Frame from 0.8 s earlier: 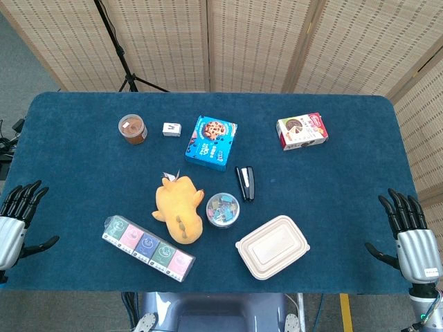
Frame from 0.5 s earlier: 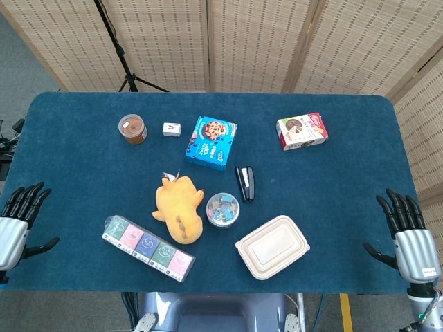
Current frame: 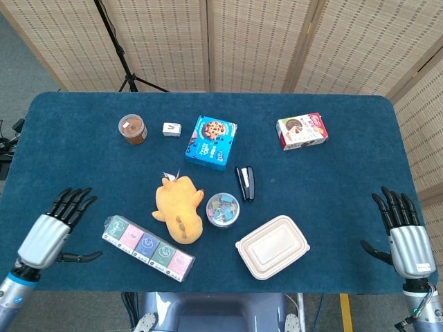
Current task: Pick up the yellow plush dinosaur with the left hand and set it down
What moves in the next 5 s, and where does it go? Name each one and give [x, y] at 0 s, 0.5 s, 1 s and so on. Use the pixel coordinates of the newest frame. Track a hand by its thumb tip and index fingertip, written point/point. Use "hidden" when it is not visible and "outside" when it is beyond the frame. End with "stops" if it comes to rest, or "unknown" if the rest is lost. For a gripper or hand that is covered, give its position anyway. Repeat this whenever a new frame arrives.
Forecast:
yellow plush dinosaur: [179, 208] [179, 208] [179, 208] [179, 207] [179, 204] [182, 205] [183, 210] [181, 205] [180, 197] [180, 198] [181, 207]
left robot hand: [102, 253]/[97, 197] [164, 264]/[181, 212] [181, 257]/[199, 212] [185, 248]/[201, 205] [189, 239]/[204, 198] [196, 248]/[214, 206] [201, 270]/[225, 228] [199, 260]/[220, 218] [194, 230]/[207, 188] [190, 221]/[201, 177] [182, 230]/[199, 184]
right robot hand: [361, 241]/[372, 194] [365, 237]/[377, 190] [372, 234]/[386, 187] [369, 235]/[381, 187] [367, 235]/[378, 187] stops

